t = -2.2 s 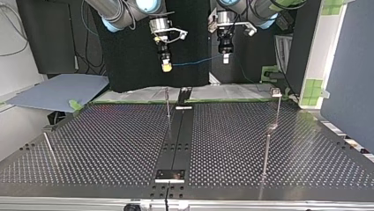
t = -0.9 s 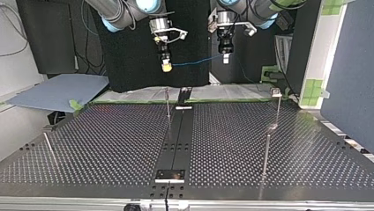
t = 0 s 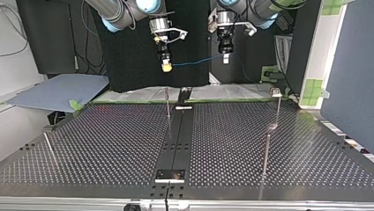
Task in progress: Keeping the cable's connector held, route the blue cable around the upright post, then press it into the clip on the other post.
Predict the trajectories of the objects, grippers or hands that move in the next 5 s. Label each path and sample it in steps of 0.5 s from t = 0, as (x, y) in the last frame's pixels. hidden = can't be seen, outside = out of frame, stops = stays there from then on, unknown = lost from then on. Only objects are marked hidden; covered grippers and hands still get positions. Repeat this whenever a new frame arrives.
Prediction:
blue cable: (213, 58) (213, 58) (213, 58) (213, 58) (213, 58) (213, 58) (213, 57) (213, 55) (213, 53) (215, 57) (218, 67)
robot's left gripper: (225, 61) (225, 61) (225, 61) (225, 61) (225, 61) (225, 61) (225, 61) (227, 58) (227, 57) (229, 62) (234, 67)
robot's right gripper: (167, 67) (167, 67) (167, 67) (167, 67) (167, 67) (167, 67) (167, 67) (169, 63) (169, 58) (169, 61) (175, 76)

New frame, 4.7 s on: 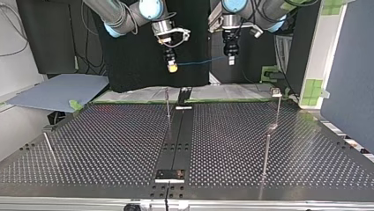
blue cable: (216, 58) (219, 73) (223, 87) (231, 101) (240, 116) (248, 131) (255, 148) (256, 151) (257, 155) (256, 156) (248, 152)
robot's left gripper: (230, 63) (236, 75) (246, 90) (260, 105) (281, 120) (290, 140) (302, 157) (316, 172) (315, 188) (305, 175) (292, 162)
robot's right gripper: (173, 67) (176, 83) (176, 96) (179, 108) (181, 120) (182, 137) (181, 154) (189, 155) (189, 151) (184, 149) (180, 141)

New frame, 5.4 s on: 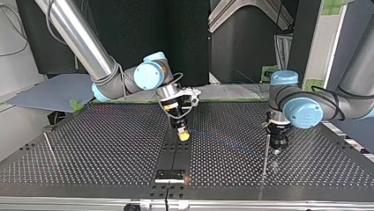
blue cable: (242, 148) (240, 141) (237, 133) (235, 130) (232, 128) (231, 128) (229, 125) (230, 123) (231, 122) (232, 121) (233, 119)
robot's left gripper: (276, 152) (273, 146) (267, 147) (264, 145) stops
robot's right gripper: (185, 133) (189, 119) (185, 107) (182, 97) (180, 89) (179, 80) (172, 71) (165, 68) (160, 62) (156, 64) (154, 63)

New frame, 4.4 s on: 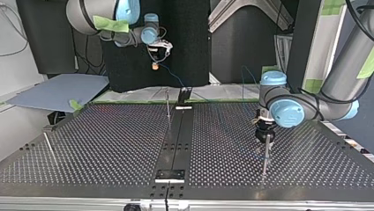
blue cable: (231, 121) (233, 120) (235, 118) (237, 117) stops
robot's left gripper: (263, 144) (266, 144) (266, 144) (266, 144) (267, 144) (267, 144) (267, 142) (265, 136) (268, 135) (271, 130) (268, 131)
robot's right gripper: (156, 65) (154, 61) (152, 71) (150, 79) (147, 83) (149, 78) stops

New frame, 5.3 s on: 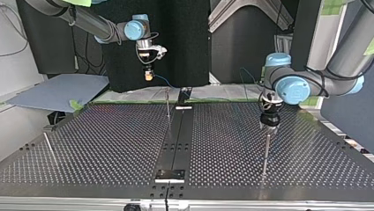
robot's left gripper: (269, 129) (268, 125) (265, 120) (266, 121) (265, 114) (269, 114) (278, 110) (291, 117) (303, 126) (291, 124) (271, 112)

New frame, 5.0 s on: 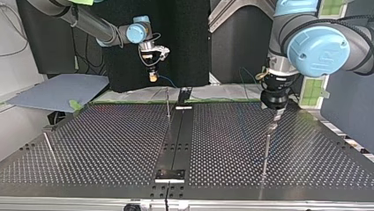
robot's left gripper: (271, 112) (274, 123) (278, 125) (283, 125) (286, 125) (282, 125) (266, 136) (234, 132) (223, 127) (239, 137) (242, 135)

